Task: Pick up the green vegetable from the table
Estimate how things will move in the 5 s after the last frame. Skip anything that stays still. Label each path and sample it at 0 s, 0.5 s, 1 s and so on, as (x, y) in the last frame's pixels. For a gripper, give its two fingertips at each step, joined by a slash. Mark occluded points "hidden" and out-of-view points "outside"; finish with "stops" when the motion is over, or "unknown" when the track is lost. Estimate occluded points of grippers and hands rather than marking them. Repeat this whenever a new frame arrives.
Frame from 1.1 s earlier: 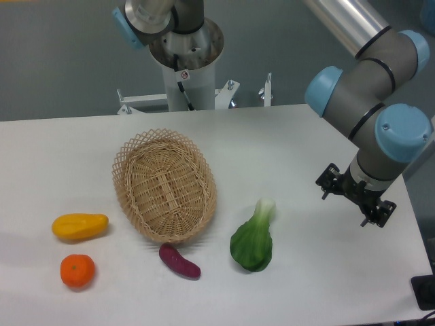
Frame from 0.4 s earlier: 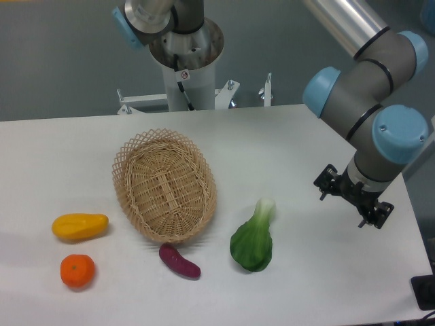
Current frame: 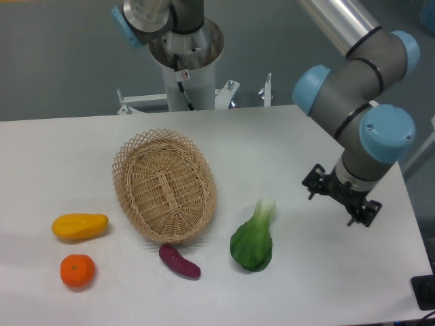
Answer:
green bok choy: (254, 239) (254, 239) (254, 239) (254, 239) (254, 239) (253, 239) (252, 238) (254, 240) (268, 241) (299, 237) (325, 238)
gripper: (350, 222)/(315, 199) (307, 213)/(276, 189) (285, 215)/(255, 191) (281, 223)/(252, 202) (274, 223)/(245, 202) (273, 224)/(244, 203) (266, 221)/(248, 208) (261, 215)/(261, 215) (274, 216)/(274, 216) (301, 209)/(301, 209) (334, 208)/(334, 208)

